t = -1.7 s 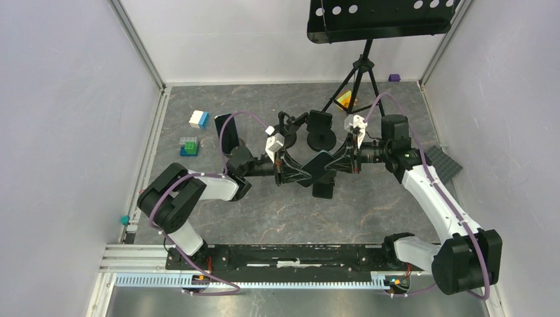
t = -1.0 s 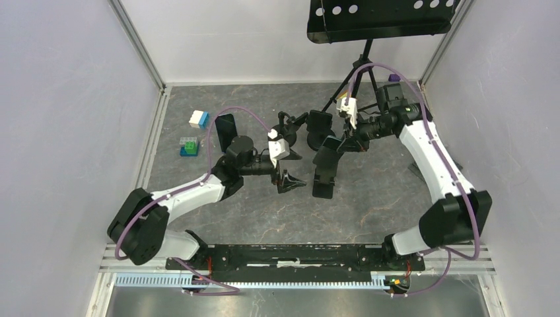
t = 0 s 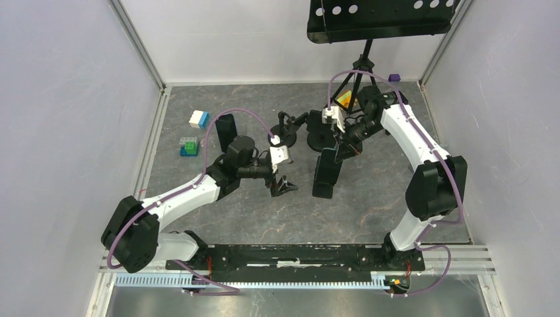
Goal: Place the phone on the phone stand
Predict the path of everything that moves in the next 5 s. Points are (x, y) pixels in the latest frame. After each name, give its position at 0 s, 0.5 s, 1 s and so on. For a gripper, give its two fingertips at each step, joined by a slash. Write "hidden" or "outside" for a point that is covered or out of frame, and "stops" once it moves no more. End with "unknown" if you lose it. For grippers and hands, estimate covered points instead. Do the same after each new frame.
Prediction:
left gripper: (297, 187)/(292, 162) (297, 188)/(292, 162) (297, 188)/(292, 162) (297, 188)/(292, 162) (297, 187)/(291, 162) (293, 183)/(286, 162) (296, 194)/(292, 178) (307, 192)/(304, 181) (309, 190)/(309, 181) (316, 186)/(317, 179) (322, 185)/(324, 178)
right gripper: (337, 160)/(335, 154) (338, 160)/(334, 151) (339, 160)/(333, 147) (340, 160)/(332, 143) (342, 163)/(337, 147) (344, 186)/(348, 175) (341, 194)/(344, 184) (344, 188)/(346, 178) (350, 186)/(350, 176) (358, 187)/(357, 176) (359, 187)/(358, 176)

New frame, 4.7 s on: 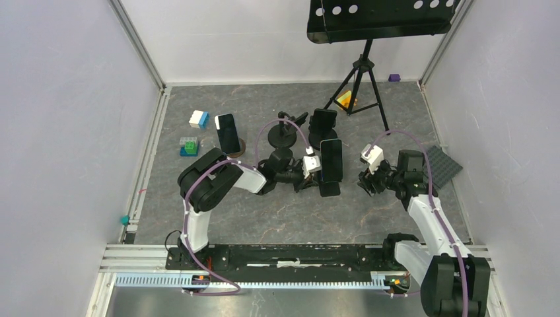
black smartphone: (331, 161) (336, 158) (341, 155) (342, 154) (341, 154) (340, 153) (339, 152) (339, 151) (344, 150) (353, 146) (359, 143)
black square-base phone stand: (330, 180) (336, 177) (342, 174) (343, 173) (341, 172) (340, 171) (339, 169) (339, 169) (343, 167) (351, 163) (356, 161)
left gripper: (318, 185)/(320, 178) (325, 186)/(327, 178) (332, 187)/(333, 178) (330, 192)/(329, 182) (321, 200)/(319, 187) (317, 204)/(314, 190) stops
right gripper: (360, 187)/(360, 176) (359, 188)/(357, 177) (359, 190)/(355, 177) (356, 192)/(351, 178) (351, 192)/(345, 176) (348, 187)/(342, 171) (346, 184)/(341, 168) (345, 183)/(340, 168) (348, 180)/(343, 165) (354, 176)/(349, 161) (356, 174)/(352, 157)

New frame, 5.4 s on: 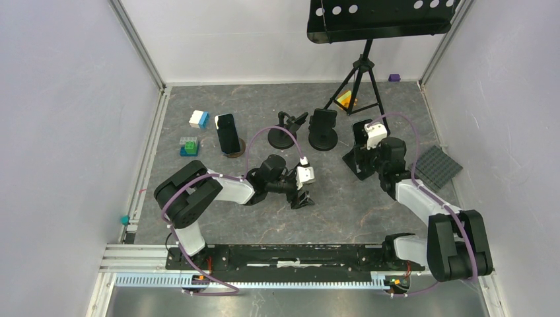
left gripper: (314, 204)/(310, 192) (314, 204)/(310, 192) (314, 204)/(310, 192) (314, 204)/(310, 192) (314, 204)/(309, 191) (306, 200)/(302, 179) (299, 195)/(295, 166) (292, 192)/(288, 156) (290, 192)/(284, 155) (287, 193)/(281, 155) (286, 193)/(278, 155)
right gripper: (359, 171)/(355, 153) (358, 172)/(354, 154) (357, 172)/(353, 155) (357, 173)/(353, 155) (356, 173)/(353, 155) (356, 180)/(355, 164) (357, 186)/(358, 173) (356, 191)/(358, 179) (350, 188)/(353, 175) (343, 181)/(347, 170) (335, 171)/(342, 161)

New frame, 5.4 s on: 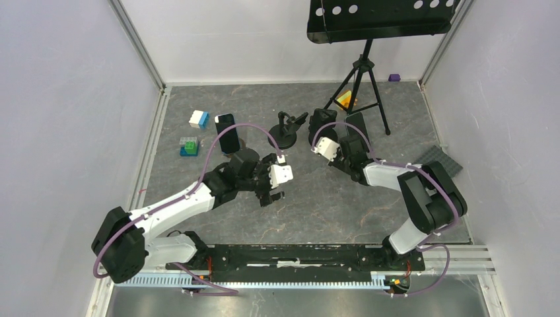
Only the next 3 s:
left gripper: (284, 194)/(277, 156) (283, 195)/(276, 156) (283, 195)/(276, 156) (283, 195)/(276, 157) (281, 193)/(272, 155) (266, 179)/(253, 147) (232, 174)/(234, 154)
right gripper: (330, 164)/(338, 154) (339, 151)/(348, 143) (341, 149)/(350, 141) (347, 149)/(356, 142) (348, 153)/(356, 145) (356, 182)/(350, 165) (372, 173)/(368, 157)

